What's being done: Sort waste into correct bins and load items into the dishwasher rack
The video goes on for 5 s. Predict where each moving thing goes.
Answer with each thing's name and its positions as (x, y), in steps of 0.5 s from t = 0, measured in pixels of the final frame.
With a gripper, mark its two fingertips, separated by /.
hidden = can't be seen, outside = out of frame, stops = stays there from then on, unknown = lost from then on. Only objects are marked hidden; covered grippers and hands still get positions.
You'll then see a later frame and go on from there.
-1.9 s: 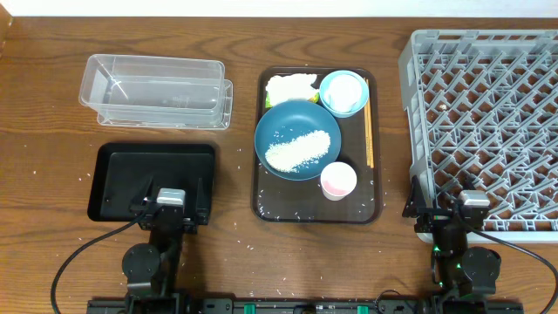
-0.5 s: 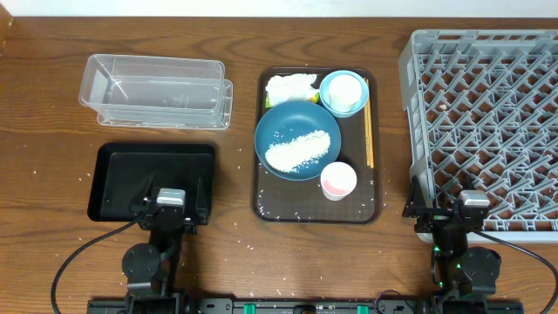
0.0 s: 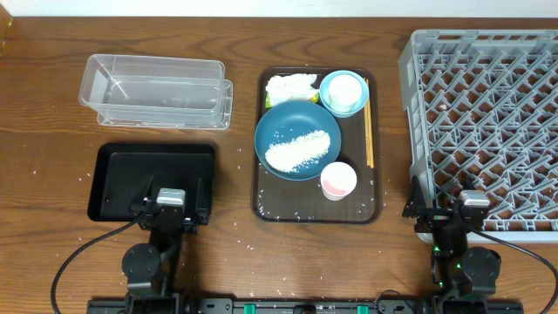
right gripper: (415, 176)/(467, 177) (415, 176)/(467, 177) (415, 176)/(467, 177) (415, 176)/(467, 177) (415, 176)/(467, 177) (415, 176)/(467, 177) (415, 175)/(468, 176) (416, 175)/(469, 175) (399, 176)/(435, 168) (378, 177)/(392, 160) (357, 179)/(349, 151)

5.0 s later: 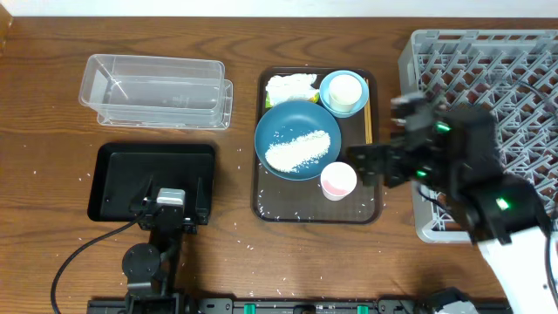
pink cup: (338, 181) (338, 181) (338, 181) (338, 181) (338, 181) (338, 181) (338, 181) (338, 181) (338, 181) (354, 166) (378, 141)
right gripper: (357, 179)/(349, 151) (329, 194)/(338, 169) (314, 199)/(332, 180) (318, 193)/(332, 181) (318, 190)/(331, 181) (319, 188)/(330, 181) (320, 187)/(329, 181) (320, 187)/(329, 181) (320, 187)/(329, 181) (334, 167)/(342, 162) (357, 138)/(364, 133)

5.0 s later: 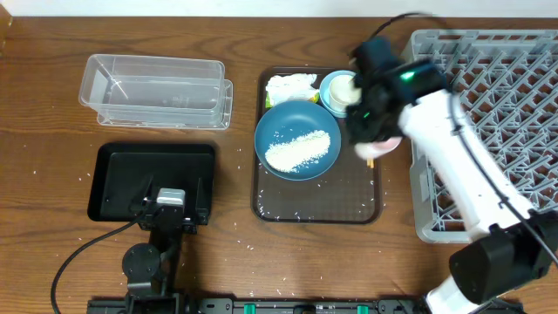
pink cup: (378, 141) (448, 66) (518, 17) (490, 34) (480, 43) (481, 47) (481, 51) (479, 62) (482, 75) stops
right gripper: (357, 138)/(364, 133) (453, 66)/(452, 58) (521, 26)/(524, 19) (498, 40)/(501, 34) (489, 49)/(493, 44) (491, 54)/(495, 50) (493, 60)/(497, 56) (501, 74)/(504, 67) (525, 90)/(522, 76) (494, 69)/(485, 53) (433, 75)/(433, 65)

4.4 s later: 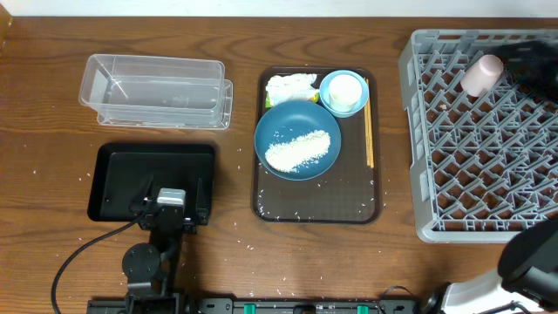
white cup: (344, 91) (344, 91) (344, 91) (344, 91) (344, 91) (346, 88) (373, 78) (470, 69) (548, 61) (537, 60) (523, 61)
right gripper: (506, 68)/(495, 51) (445, 74)/(443, 62) (384, 80)/(392, 74) (323, 85)/(340, 85) (324, 89)/(337, 88) (326, 89)/(336, 88) (332, 77)/(342, 76) outside outside outside (526, 65)/(529, 59)

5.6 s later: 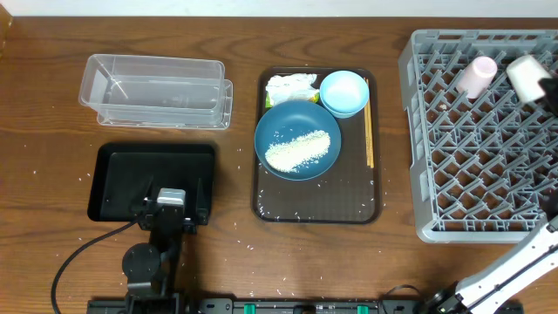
white cup: (529, 78) (532, 101) stops
light blue bowl: (344, 93) (344, 93) (344, 93) (344, 93) (344, 93) (344, 93) (350, 87) (473, 59) (504, 97) (520, 116) (514, 111)
right gripper: (539, 85)/(542, 79) outside (403, 51)/(399, 31) (383, 61)/(382, 46) (349, 80)/(353, 70) (316, 98)/(324, 94) (323, 85)/(331, 83) (457, 50)/(460, 43) (504, 87)/(507, 81) (529, 108)/(532, 103) (523, 106)/(527, 100)

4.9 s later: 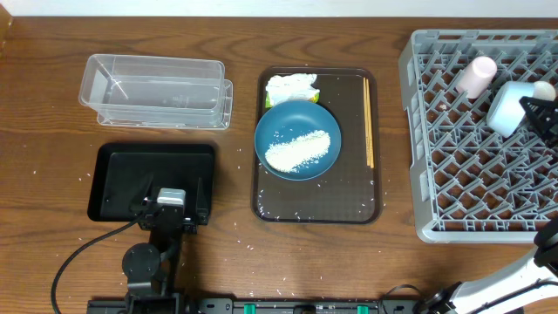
light blue bowl: (511, 108) (526, 121) (525, 132) (528, 137) (531, 142) (527, 153) stops
right gripper: (521, 103)/(524, 98) (535, 117)/(539, 112) (549, 134)/(552, 128) (542, 127)/(542, 119) (535, 120)/(531, 110) (534, 143)/(527, 132) (507, 100)/(504, 83) (415, 100)/(425, 92) (354, 107)/(371, 106) (354, 113)/(367, 111) (356, 115)/(365, 113)

